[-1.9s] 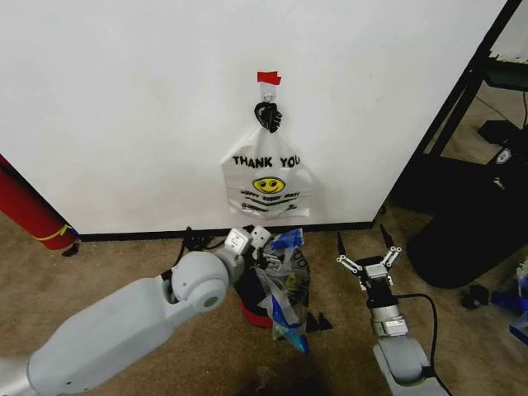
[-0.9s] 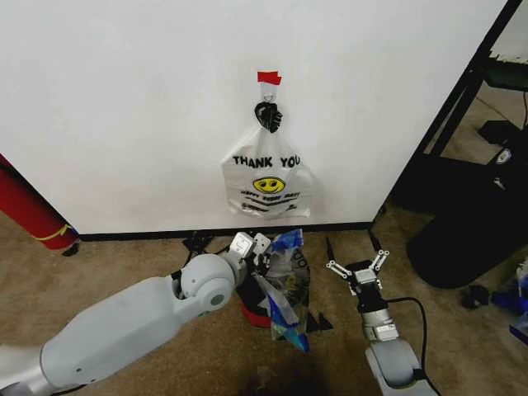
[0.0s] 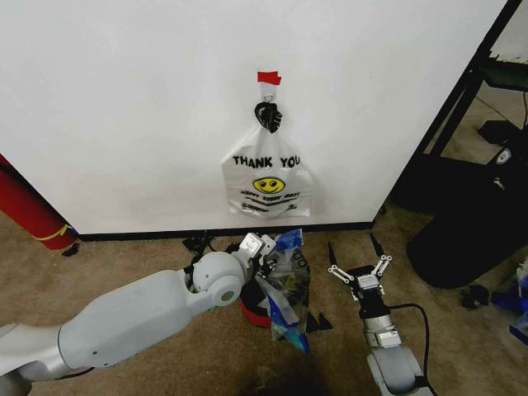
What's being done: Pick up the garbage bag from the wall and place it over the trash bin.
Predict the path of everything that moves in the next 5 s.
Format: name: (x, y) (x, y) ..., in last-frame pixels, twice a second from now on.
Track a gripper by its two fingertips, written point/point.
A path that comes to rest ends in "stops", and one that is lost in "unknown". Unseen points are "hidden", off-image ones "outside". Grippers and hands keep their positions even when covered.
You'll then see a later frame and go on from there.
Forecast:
clear plastic bag with blue handles: (285, 287) (284, 287) (283, 286) (285, 287) (288, 287) (289, 290) (288, 291) (289, 281) (288, 274) (285, 270) (294, 262)
red trash bin with black rim: (271, 285) (271, 285) (271, 285) (271, 285) (274, 286) (273, 287) (275, 286) (283, 280) (286, 275) (288, 270) (298, 260)
robot's left gripper: (266, 252)/(276, 260) (267, 253)/(267, 253) (262, 249)/(263, 250) (268, 247)/(268, 247) (271, 245)/(271, 245) (270, 245)/(271, 245) (266, 247)/(266, 247) (252, 236)/(252, 236) (238, 235)/(238, 235) (239, 235)/(242, 238) (219, 230)/(239, 237)
robot's right gripper: (367, 236)/(331, 245) (357, 243)/(324, 252) (326, 264)/(300, 270) (316, 264)/(292, 268) (311, 264)/(292, 269) (304, 273)/(297, 274) (301, 271)/(301, 271) (314, 262)/(314, 262) (318, 258)/(318, 258) (317, 253)/(317, 253) (330, 252)/(330, 252)

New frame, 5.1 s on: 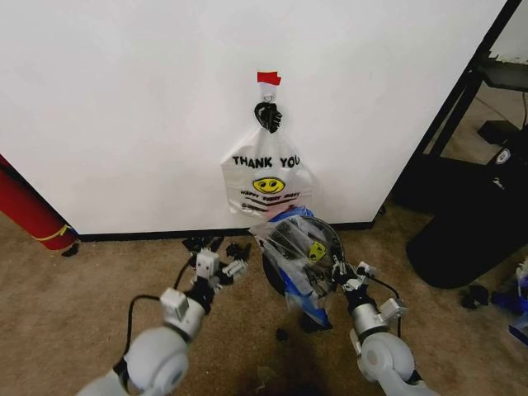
clear plastic bag with blue handles: (296, 261) (294, 257) (295, 259) (293, 260) (291, 260) (289, 258) (285, 256) stops
red trash bin with black rim: (301, 257) (299, 255) (299, 257) (297, 258) (296, 258) (293, 256) (290, 253) stops
robot's left gripper: (224, 238)/(249, 246) (245, 260)/(277, 265) (241, 274)/(272, 271) (237, 289)/(268, 286) (240, 295)/(271, 292) (266, 306)/(298, 310) (272, 304)/(304, 309) (275, 302)/(296, 304) (277, 302)/(281, 302) (264, 297)/(264, 297) (237, 285)/(237, 285)
robot's right gripper: (333, 249)/(333, 249) (330, 246)/(330, 246) (331, 248)/(331, 248) (330, 249)/(330, 249) (329, 250)/(329, 250) (326, 245)/(326, 245) (320, 242)/(320, 242) (320, 240)/(320, 240) (321, 241)/(321, 241) (322, 241)/(322, 241) (323, 247)/(323, 246)

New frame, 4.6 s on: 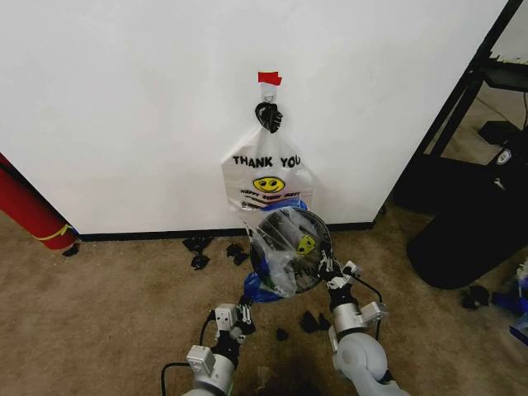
clear plastic bag with blue handles: (285, 252) (283, 253) (280, 254) (282, 255) (283, 257) (282, 255) (284, 253) (285, 252) (281, 262) (278, 271) (278, 274)
red trash bin with black rim: (290, 250) (289, 250) (288, 251) (288, 252) (288, 252) (290, 252) (292, 249) (292, 249) (285, 258) (278, 268) (277, 271)
robot's left gripper: (259, 295)/(259, 295) (233, 288)/(233, 288) (228, 299)/(228, 299) (220, 303)/(220, 303) (218, 302)/(226, 301) (195, 292)/(220, 293) (228, 294)/(256, 302) (219, 275)/(246, 290) (197, 252)/(229, 261) (199, 231)/(232, 246) (210, 232)/(238, 255)
robot's right gripper: (322, 242)/(322, 242) (323, 248)/(322, 248) (319, 249)/(319, 249) (314, 248)/(314, 248) (319, 248)/(319, 248) (319, 250)/(319, 250) (321, 244)/(321, 244) (325, 243)/(324, 243) (318, 248)/(318, 248) (307, 248)/(307, 248) (304, 253)/(304, 253)

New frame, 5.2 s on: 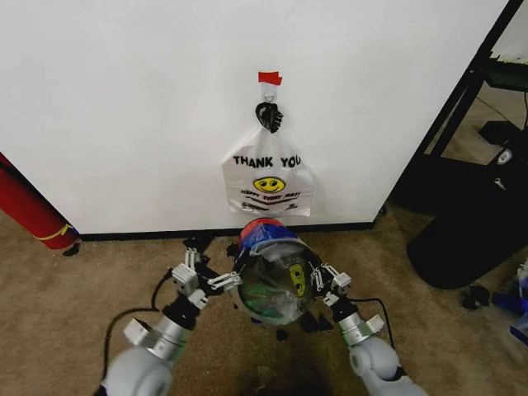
clear plastic bag with blue handles: (278, 275) (265, 267) (254, 267) (249, 270) (247, 273) (244, 274) (242, 274) (239, 275) (237, 276) (235, 280) (231, 283)
red trash bin with black rim: (277, 271) (265, 267) (256, 262) (251, 265) (247, 267) (245, 267) (243, 268) (240, 268) (238, 269) (235, 272) (231, 275)
robot's left gripper: (215, 232)/(247, 248) (265, 272)/(281, 282) (263, 278)/(263, 278) (258, 275)/(258, 275) (256, 271)/(257, 271) (255, 270)/(255, 270) (253, 267)/(253, 267) (253, 264)/(253, 264) (246, 262)/(246, 262) (242, 259)/(242, 259) (236, 255)/(236, 255)
robot's right gripper: (307, 252)/(306, 252) (299, 254)/(299, 254) (288, 249)/(287, 249) (280, 251)/(280, 251) (278, 255)/(278, 255) (277, 255)/(277, 255) (273, 255)/(273, 255) (275, 254)/(274, 254) (271, 255)/(271, 255) (270, 257)/(270, 257) (265, 261)/(265, 262)

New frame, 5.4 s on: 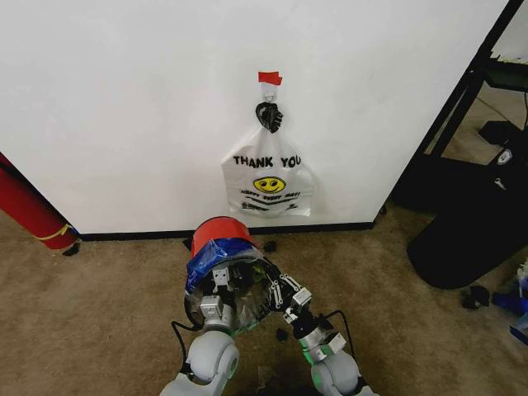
clear plastic bag with blue handles: (229, 284) (227, 284) (229, 285) (230, 288) (230, 291) (226, 290) (225, 292) (226, 294) (226, 296) (230, 286) (244, 264)
red trash bin with black rim: (229, 276) (228, 274) (229, 276) (230, 279) (228, 282) (225, 280) (224, 282) (224, 284) (224, 286) (228, 277) (242, 257)
robot's left gripper: (233, 254)/(233, 254) (230, 249)/(231, 249) (233, 248)/(233, 248) (237, 242)/(237, 242) (235, 241)/(235, 241) (246, 253)/(246, 253) (242, 252)/(242, 252) (235, 244)/(235, 244) (232, 240)/(233, 240) (230, 236)/(230, 236) (250, 259)/(250, 259)
robot's right gripper: (264, 263)/(264, 263) (262, 266)/(262, 266) (266, 263)/(266, 263) (261, 269)/(261, 269) (261, 271)/(261, 271) (259, 267)/(259, 267) (256, 272)/(256, 273) (258, 272)/(257, 272) (258, 275)/(258, 275) (256, 275)/(256, 275) (275, 247)/(275, 247)

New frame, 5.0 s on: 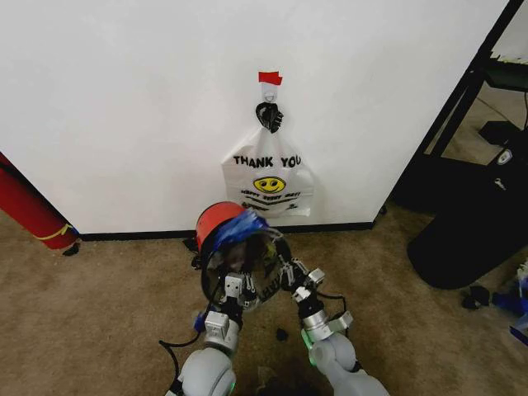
clear plastic bag with blue handles: (244, 264) (242, 265) (239, 269) (233, 275) (228, 280) (228, 280) (225, 279) (216, 280) (217, 277) (227, 268) (247, 251)
red trash bin with black rim: (242, 257) (240, 258) (236, 260) (231, 264) (226, 267) (226, 268) (223, 267) (214, 267) (216, 266) (226, 259) (250, 249)
robot's left gripper: (250, 259)/(250, 259) (254, 256)/(254, 256) (246, 262)/(246, 262) (235, 263)/(235, 263) (231, 263)/(231, 263) (223, 258)/(224, 258) (236, 255)/(237, 255) (224, 256)/(224, 256) (217, 247)/(217, 247) (234, 255)/(234, 255) (250, 261)/(251, 261)
robot's right gripper: (275, 247)/(275, 247) (285, 241)/(284, 241) (267, 251)/(267, 251) (263, 251)/(263, 251) (258, 257)/(258, 258) (255, 263)/(255, 263) (260, 253)/(260, 253) (250, 258)/(249, 259) (246, 263)/(246, 263) (257, 253)/(257, 253) (282, 240)/(282, 240)

